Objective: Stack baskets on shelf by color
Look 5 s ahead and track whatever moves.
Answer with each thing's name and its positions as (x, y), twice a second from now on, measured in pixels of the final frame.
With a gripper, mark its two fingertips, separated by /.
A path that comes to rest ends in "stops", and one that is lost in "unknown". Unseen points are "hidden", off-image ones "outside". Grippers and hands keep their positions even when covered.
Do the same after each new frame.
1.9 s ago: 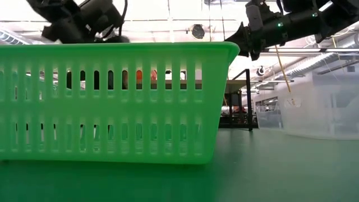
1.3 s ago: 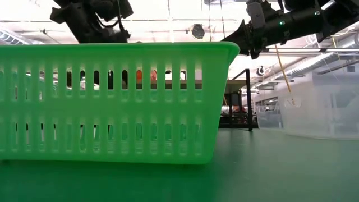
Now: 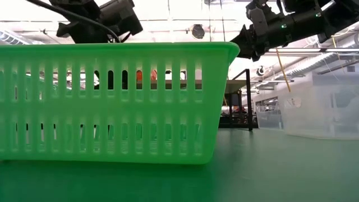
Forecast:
green slotted basket: hidden hidden hidden hidden hidden (175, 32) (179, 41) (173, 67) stops
robot's left gripper: (137, 113)/(135, 114) (149, 95)/(147, 97) (152, 87)/(145, 88) (145, 117)/(137, 120) (147, 72)/(147, 72) outside (176, 44)/(176, 44) (173, 65)/(173, 65) (174, 61)/(174, 62) (175, 58)/(176, 59) (177, 59)/(178, 59)

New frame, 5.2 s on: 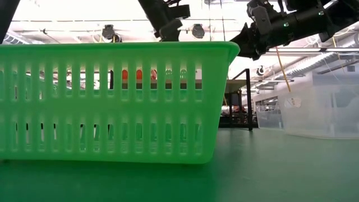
green slotted basket: (135, 118) (135, 118) (135, 118) (135, 118) (135, 118) (135, 118) (135, 118) (135, 118) (135, 118) (135, 118) (143, 102)
robot's left gripper: (181, 58)/(183, 58) (182, 58)/(184, 58) (184, 57)/(184, 58) (184, 58)/(184, 59) (178, 63)/(179, 64) (177, 65)/(177, 65) (178, 64)/(178, 64) (179, 64)/(178, 64) (177, 50)/(177, 52) (140, 38)/(123, 30) (122, 93)/(108, 97)
robot's right gripper: (221, 50)/(222, 51) (221, 50)/(222, 51) (221, 51)/(222, 52) (222, 50)/(222, 51) (222, 50)/(222, 51) (222, 50)/(222, 51) (222, 50)/(222, 51) (222, 50)/(222, 51) (222, 50)/(222, 51) (222, 52)/(222, 53) (221, 42)/(221, 43)

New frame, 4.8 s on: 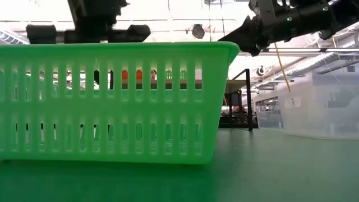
green slotted basket: (135, 118) (155, 79) (175, 41) (195, 2) (187, 24) (178, 46) (171, 65) (171, 67) stops
green slotted basket: (112, 103) (112, 103) (112, 103) (112, 103) (112, 103) (112, 103) (112, 103) (112, 103) (112, 103) (112, 103) (109, 79)
robot's left gripper: (118, 86)/(103, 88) (128, 99)/(113, 104) (131, 96)/(129, 96) outside (180, 25)/(180, 25) (176, 52)/(176, 52) (171, 52)/(171, 52) (168, 37)/(167, 36) (104, 52)/(89, 52) (82, 53)/(56, 56) (57, 89)/(29, 95)
robot's right gripper: (221, 43)/(221, 44) (221, 42)/(221, 43) (221, 43)/(221, 44) (222, 41)/(222, 42) (221, 38)/(221, 39) (221, 39)/(221, 40) (220, 33)/(221, 34) (221, 37)/(221, 37) (227, 34)/(227, 34) (224, 27)/(225, 28) (224, 29)/(225, 30)

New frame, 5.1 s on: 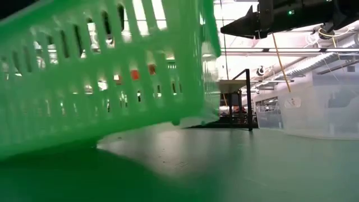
green slotted basket: (108, 68) (110, 68) (129, 52) (176, 9) (175, 23) (180, 50) (174, 61) (172, 67) stops
robot's left gripper: (62, 92)/(35, 99) (83, 77)/(56, 87) (101, 109)/(87, 115) outside (174, 30)/(174, 30) (171, 52)/(171, 52) (166, 54)/(166, 54) (172, 41)/(174, 40) (214, 33)/(215, 32) (236, 37)/(240, 35) (278, 53)/(282, 56)
robot's right gripper: (224, 29)/(224, 30) (224, 31)/(225, 31) (224, 31)/(225, 31) (225, 35)/(225, 36) (224, 31)/(225, 32) (225, 38)/(226, 38) (225, 38)/(226, 39) (226, 41)/(226, 41) (241, 37)/(241, 38) (282, 35)/(280, 37) (313, 37)/(312, 40)

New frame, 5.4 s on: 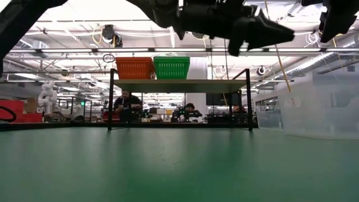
clear plastic bin: (323, 111) (324, 111) (321, 111) (313, 110) (310, 111) (310, 111) (297, 94) (266, 53) (237, 17) (223, 13) (220, 42)
robot's left gripper: (294, 33)/(295, 37) (300, 58)/(300, 64) (307, 83)/(307, 88) (290, 80)/(287, 85) (273, 77)/(266, 82) (281, 85)/(275, 90) (276, 102)/(271, 107) (234, 71)/(234, 71) outside (224, 3)/(224, 3) (223, 29)/(223, 29)
robot's right gripper: (324, 36)/(323, 39) (326, 35)/(325, 38) (325, 38)/(325, 41) (326, 41)/(325, 43) (328, 40)/(327, 43) (328, 40)/(327, 43) (328, 40)/(327, 43) (325, 40)/(323, 42) (308, 36)/(307, 38) (304, 34)/(303, 36) (307, 44)/(306, 46)

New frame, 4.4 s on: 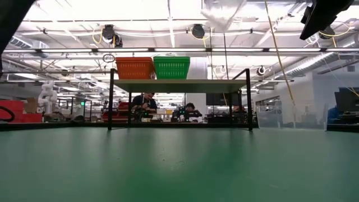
clear plastic bin: (223, 7) (222, 39) (215, 51) (213, 58) (212, 63) stops
robot's left gripper: outside (224, 25)/(225, 25) (220, 36)/(220, 36) (219, 46)/(220, 46) (224, 46)/(224, 46) (215, 44)/(215, 44) (217, 53)/(217, 53) (222, 48)/(222, 48) (201, 56)/(201, 57) (213, 45)/(214, 46) (194, 54)/(194, 55)
robot's right gripper: (304, 34)/(303, 36) (305, 39)/(304, 41) (303, 43)/(301, 44) (300, 40)/(299, 42) (300, 40)/(298, 42) stops

